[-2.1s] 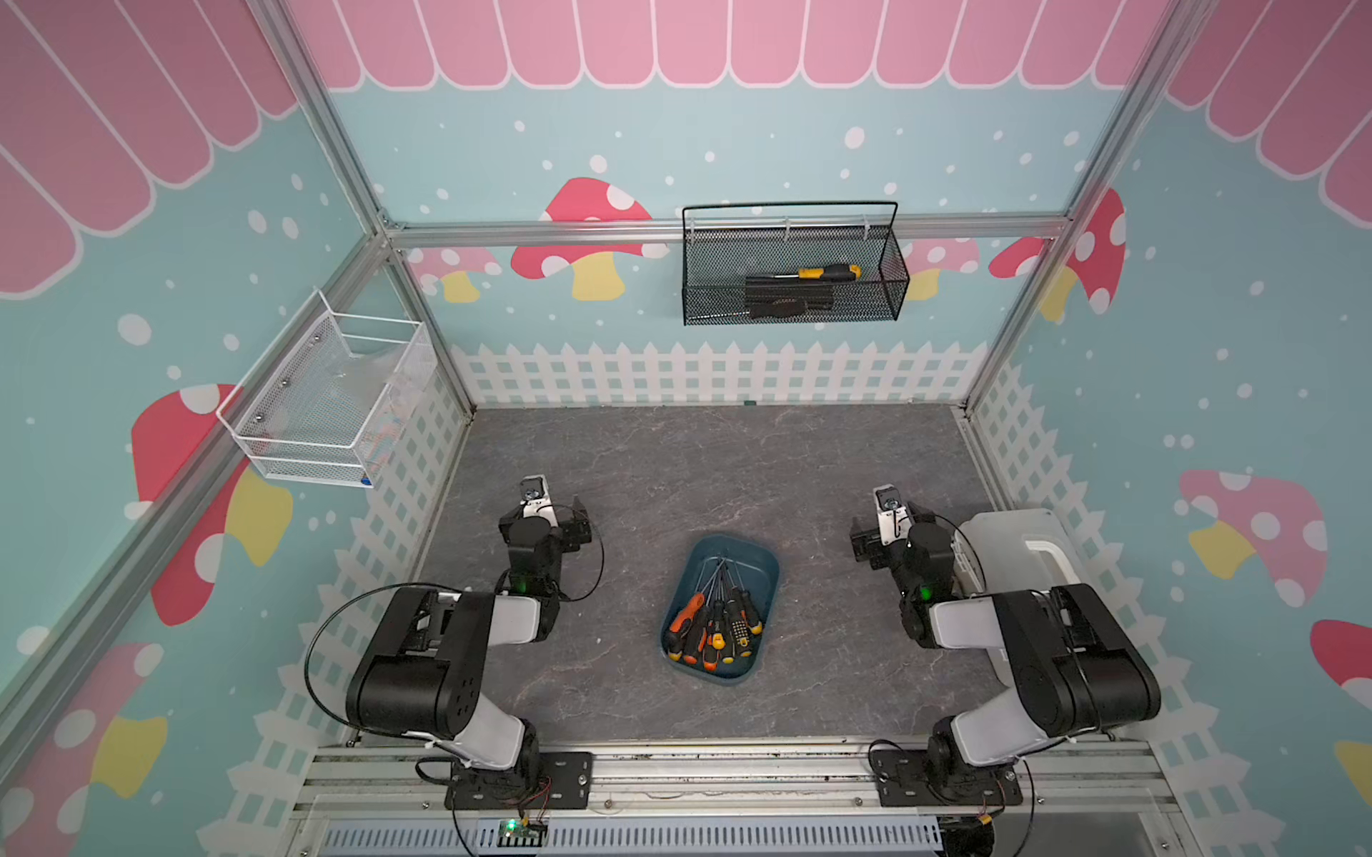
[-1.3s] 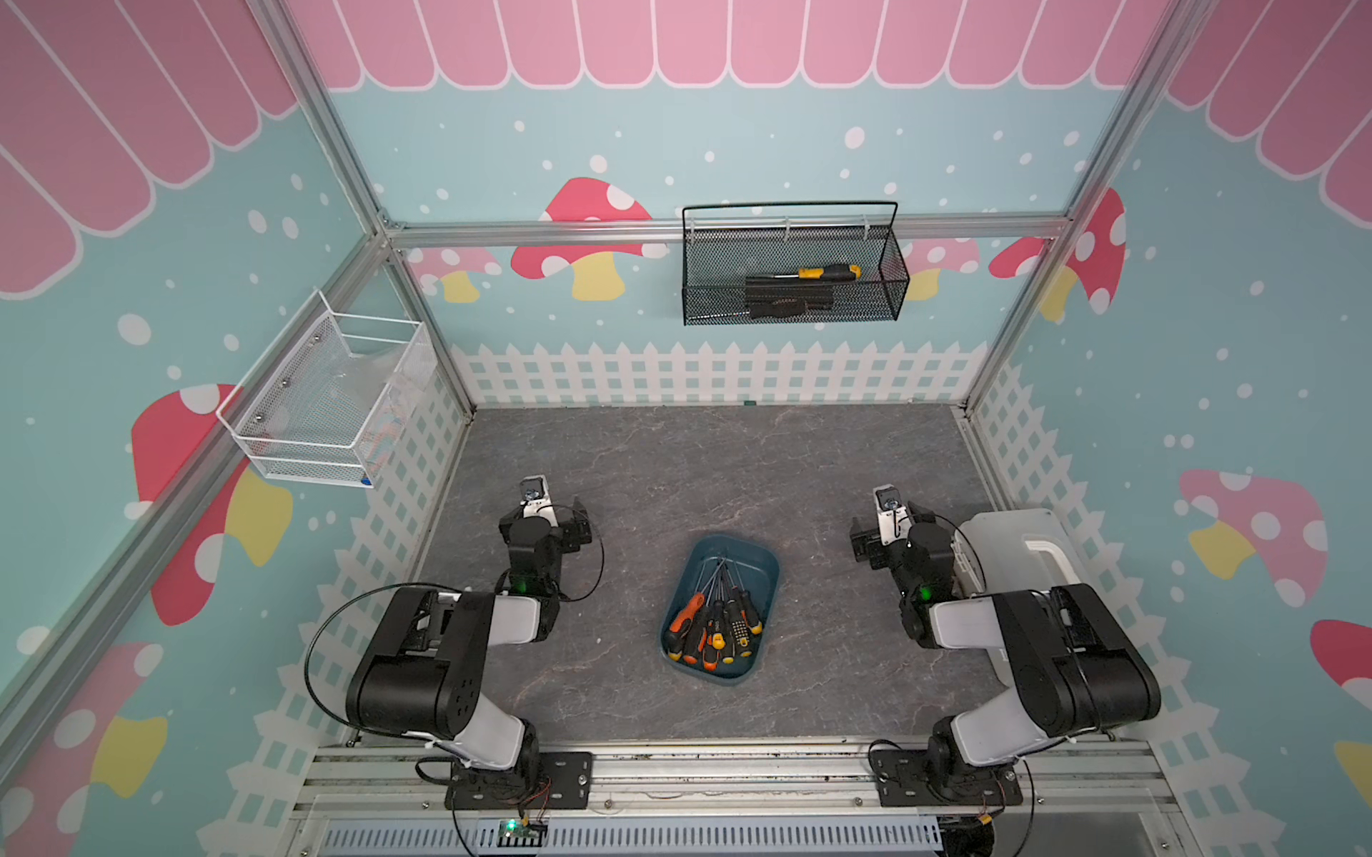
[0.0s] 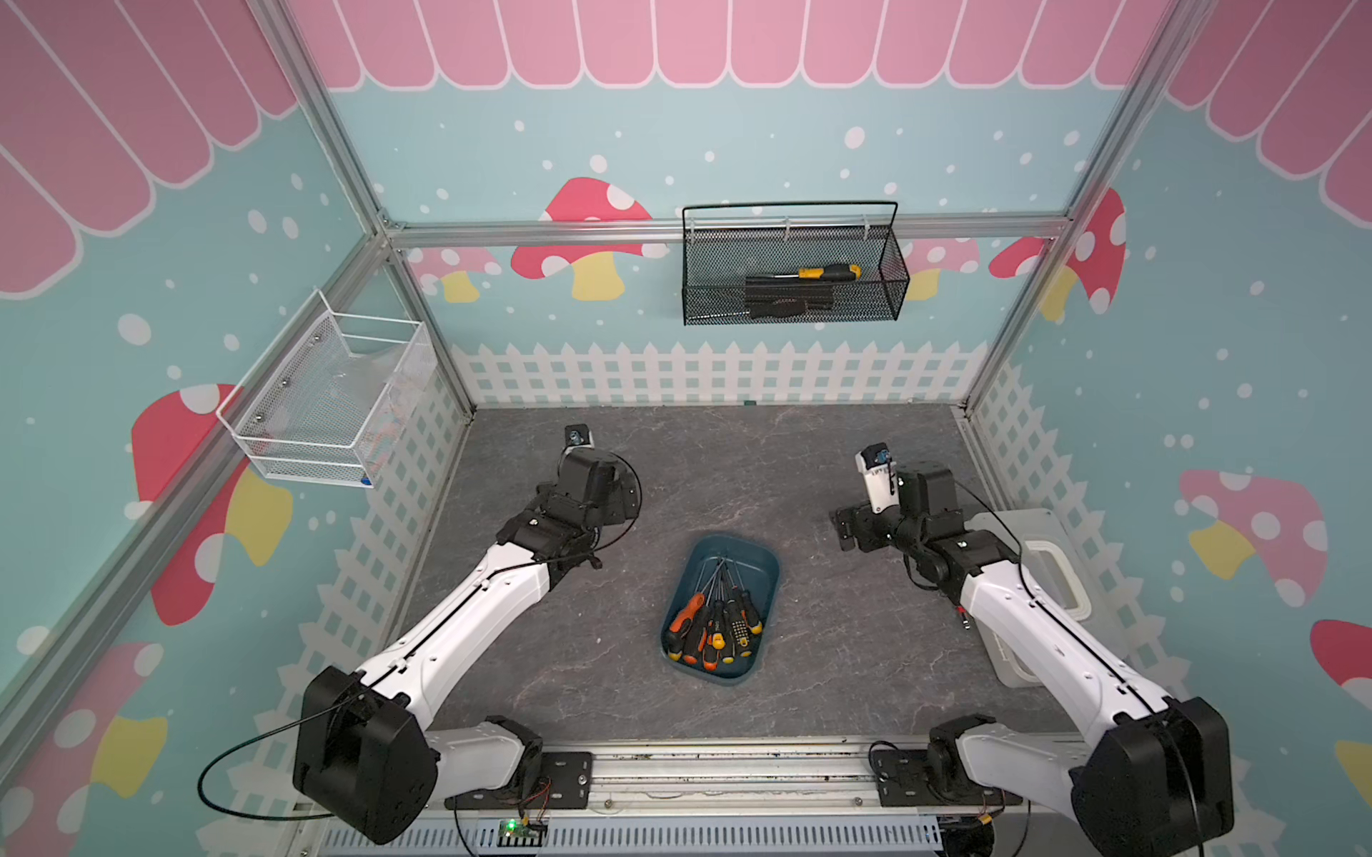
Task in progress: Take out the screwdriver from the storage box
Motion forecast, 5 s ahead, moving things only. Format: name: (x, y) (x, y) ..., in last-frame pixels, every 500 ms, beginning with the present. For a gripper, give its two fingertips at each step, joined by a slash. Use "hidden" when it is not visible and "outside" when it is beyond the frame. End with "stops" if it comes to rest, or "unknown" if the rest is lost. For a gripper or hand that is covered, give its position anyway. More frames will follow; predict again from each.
teal storage box: (720, 606) (720, 606) (720, 606) (719, 602) (714, 590) (710, 578) stops
black and yellow screwdriver: (718, 608) (718, 608) (718, 608) (716, 604) (711, 594) (706, 584) stops
black and yellow screwdriver: (742, 598) (742, 598) (742, 598) (738, 594) (730, 585) (721, 575) (720, 574) hidden hidden hidden hidden
small orange and black screwdriver: (742, 615) (742, 615) (742, 615) (740, 608) (735, 590) (729, 572) hidden hidden hidden hidden hidden
robot's left gripper: (567, 489)/(624, 483) (649, 557)/(696, 563) (673, 555)/(705, 559) (684, 551)/(695, 552) (678, 547)/(681, 547) (661, 536)/(664, 536) (656, 539)/(659, 539) stops
robot's right gripper: (832, 513)/(884, 498) (802, 568)/(851, 545) (803, 590)/(852, 566) (807, 590)/(853, 568) (807, 594)/(850, 572) (752, 587)/(786, 557) (718, 601)/(744, 574) (708, 605)/(725, 588) stops

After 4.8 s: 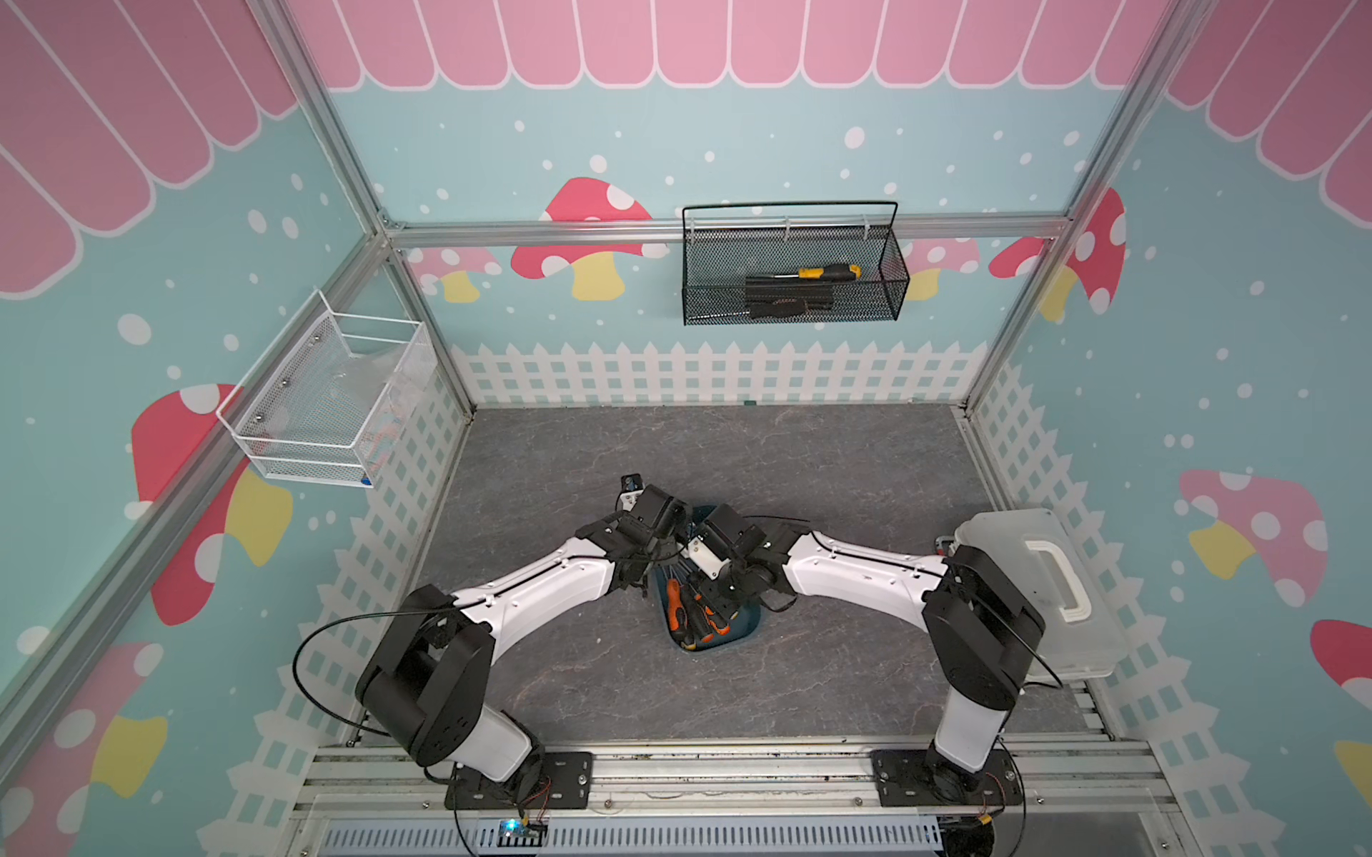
teal storage box: (705, 576) (703, 576) (703, 577) (701, 578) (699, 578) (699, 577) (693, 575) (676, 570) stops
black and yellow screwdriver: (701, 585) (699, 587) (699, 587) (699, 587) (699, 584) (702, 582) (703, 580) (717, 576) (737, 581) stops
robot's left gripper: (650, 542)/(653, 541) (647, 544)/(650, 543) (647, 543)/(650, 543) (645, 545)/(648, 545) (645, 546)/(648, 546) (644, 547)/(647, 546) (635, 539)/(638, 538) (631, 531)/(634, 531) (617, 529)/(620, 529) (623, 526)/(626, 527) (632, 526)/(635, 526)
robot's right gripper: (706, 600)/(714, 592) (710, 583)/(711, 582) (701, 593)/(717, 578) (690, 592)/(705, 579) (692, 591)/(699, 585) (692, 590)/(698, 585) (689, 577)/(695, 571) (708, 577)/(714, 572) (737, 590)/(744, 588) stops

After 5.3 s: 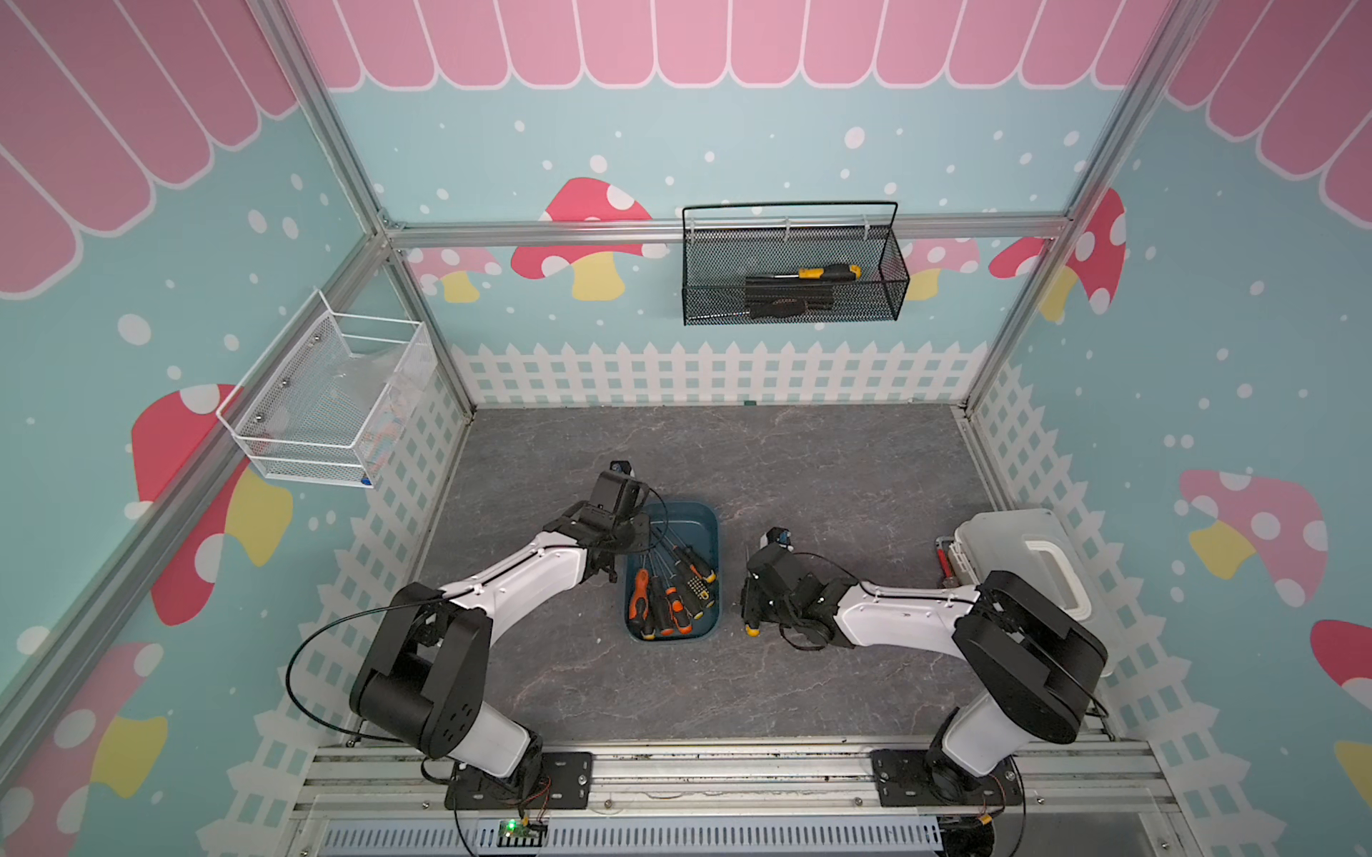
robot's right gripper: (744, 594)/(753, 595) (744, 594)/(758, 596) (737, 585)/(762, 587) (745, 561)/(770, 555) (701, 568)/(725, 550) (661, 560)/(682, 541) (676, 559)/(696, 541) (670, 551)/(689, 535) (675, 550)/(688, 539) (681, 548)/(687, 543) (686, 541)/(692, 536)

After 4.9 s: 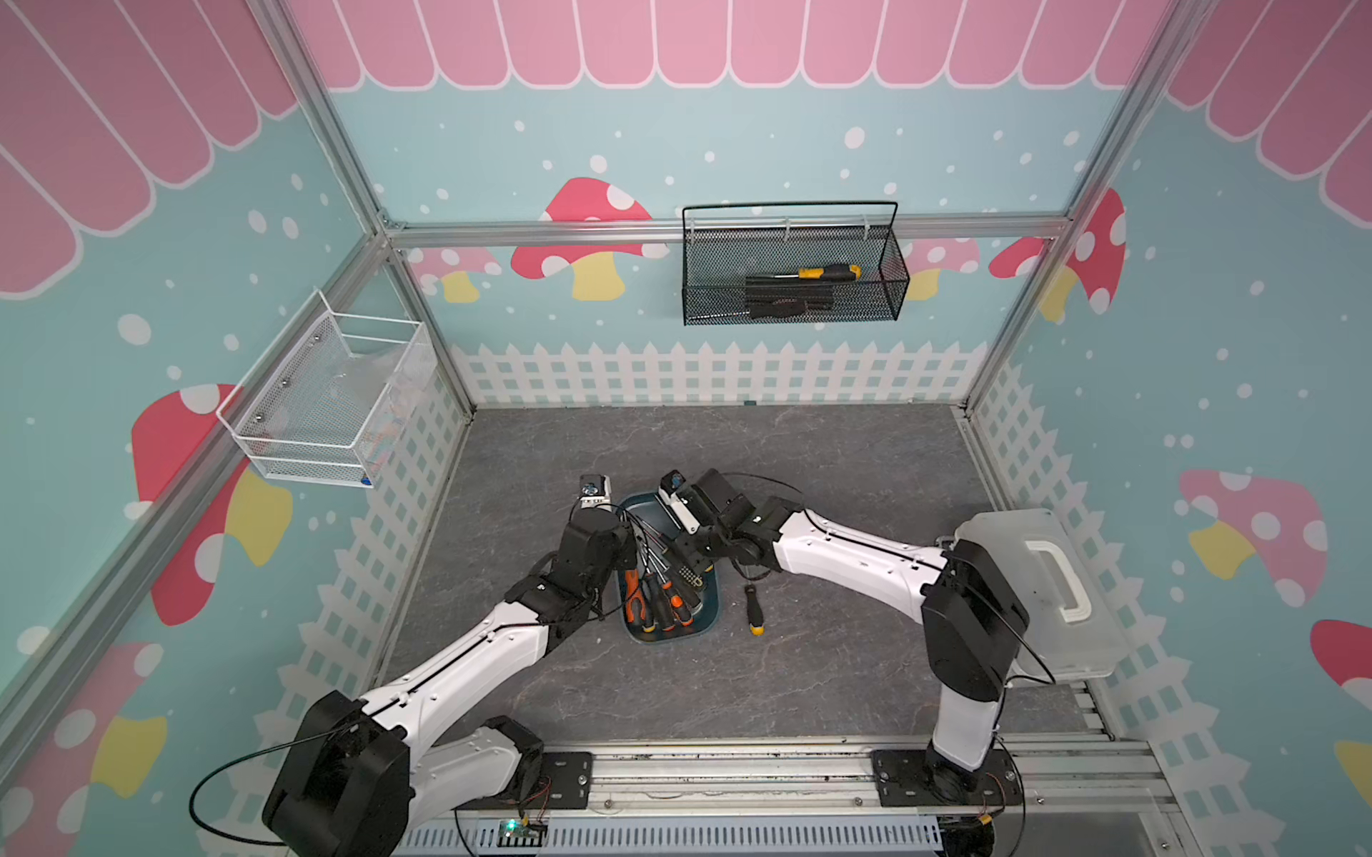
black and yellow screwdriver: (684, 548) (723, 552) (761, 564) (766, 575) (767, 582) stops
robot's right gripper: (684, 542)/(690, 537) (713, 558)/(719, 554) (768, 581)/(775, 579) (762, 584)/(768, 582) (764, 591)/(771, 591) (765, 596)/(772, 596) (764, 595)/(771, 596) (760, 593)/(773, 594) (763, 586)/(776, 587) (715, 537)/(729, 532) (683, 544)/(694, 537)

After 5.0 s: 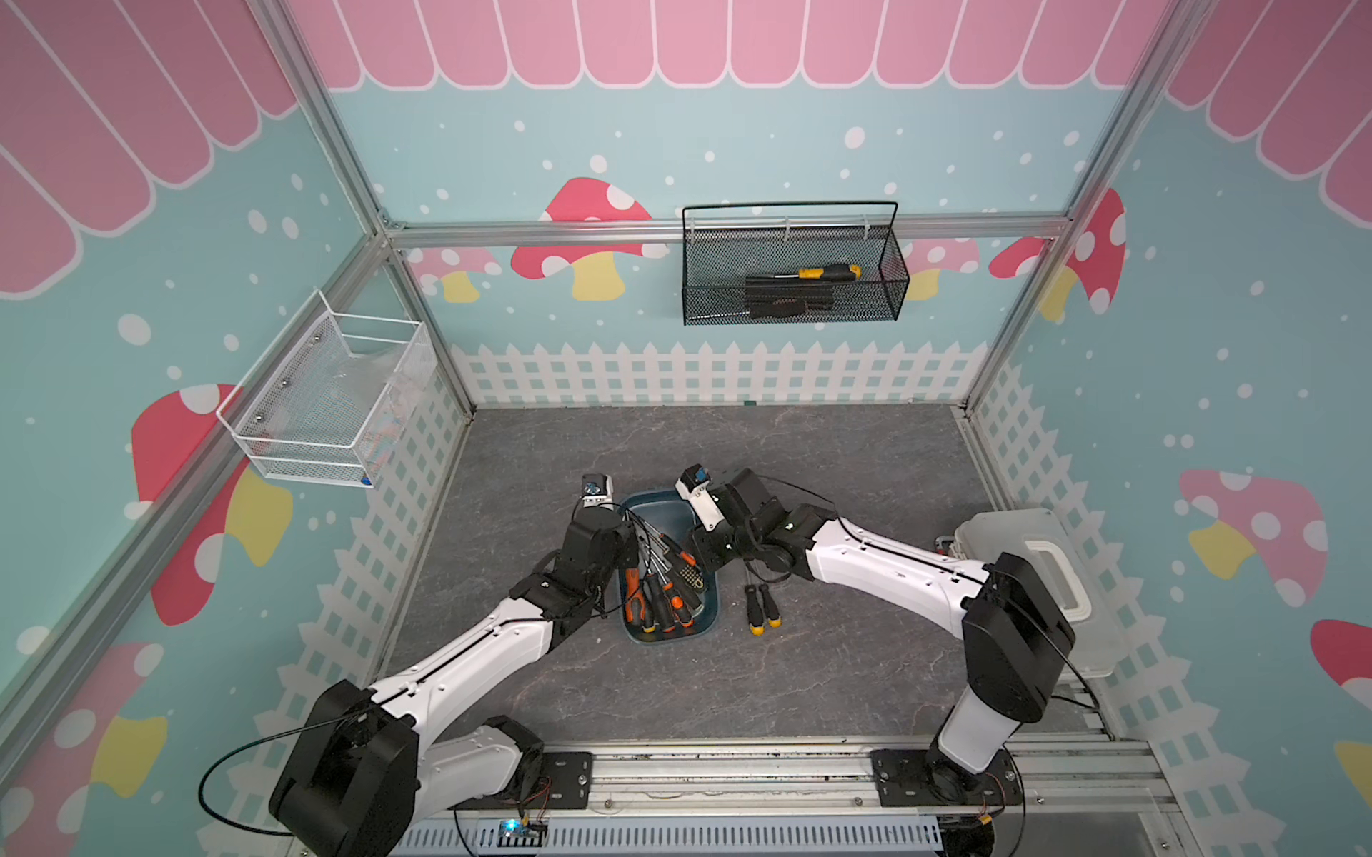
small orange and black screwdriver: (680, 553) (681, 553) (682, 553) (682, 553) (682, 553) (686, 551) (701, 549) (739, 564) (784, 583) stops
robot's right gripper: (683, 544)/(694, 537) (669, 543)/(680, 534) (666, 546)/(677, 538) (670, 543)/(678, 538) (673, 543)/(678, 540) (677, 543)/(681, 540) (688, 542)/(693, 539) (722, 554)/(726, 551) (779, 578)/(784, 577) stops

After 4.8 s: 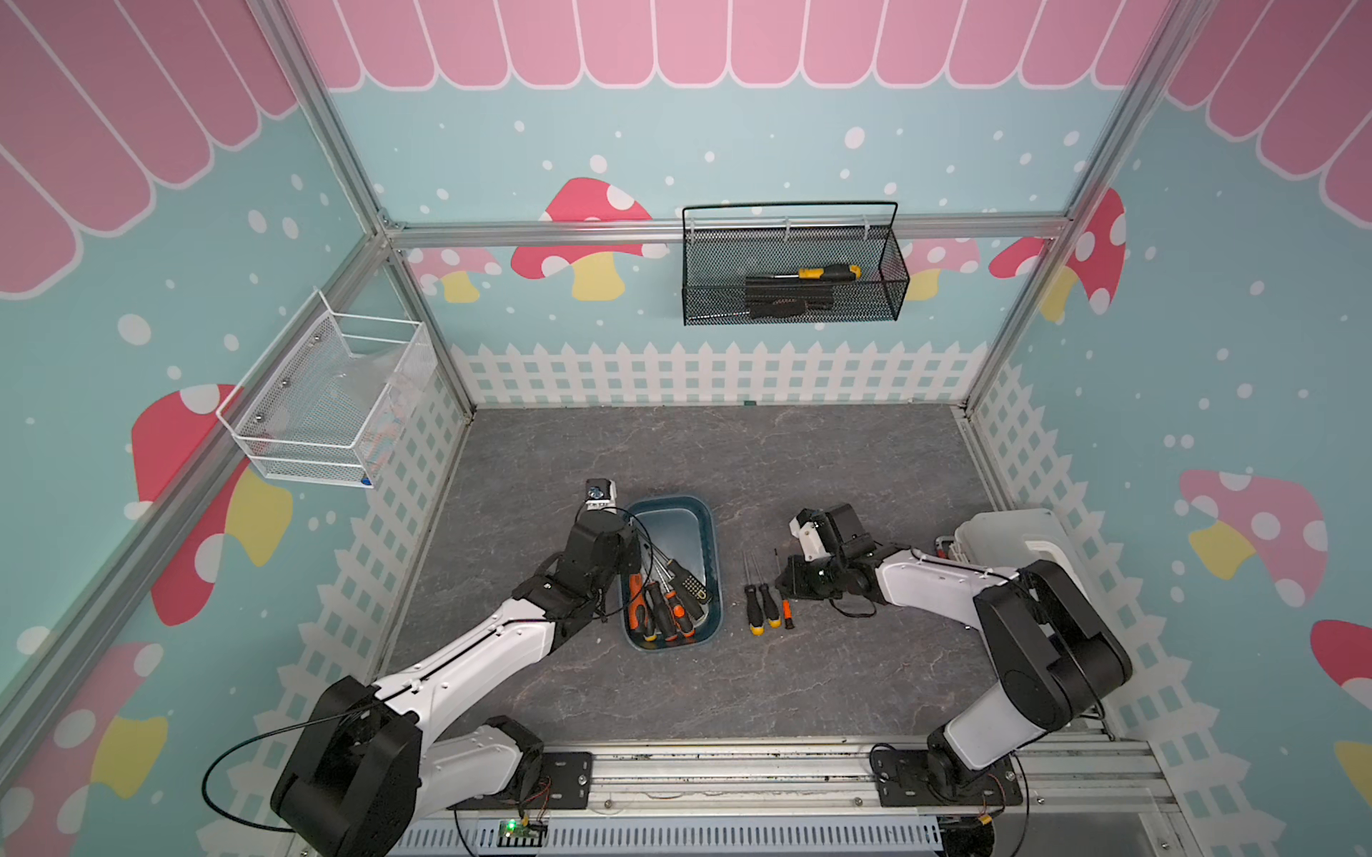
robot's right gripper: (777, 584)/(782, 584) (773, 583)/(777, 583) (770, 583)/(779, 584) (773, 575)/(785, 577) (715, 548)/(732, 539) (680, 571)/(699, 554) (673, 566)/(691, 549) (672, 571)/(690, 555) (676, 566)/(684, 559) stops

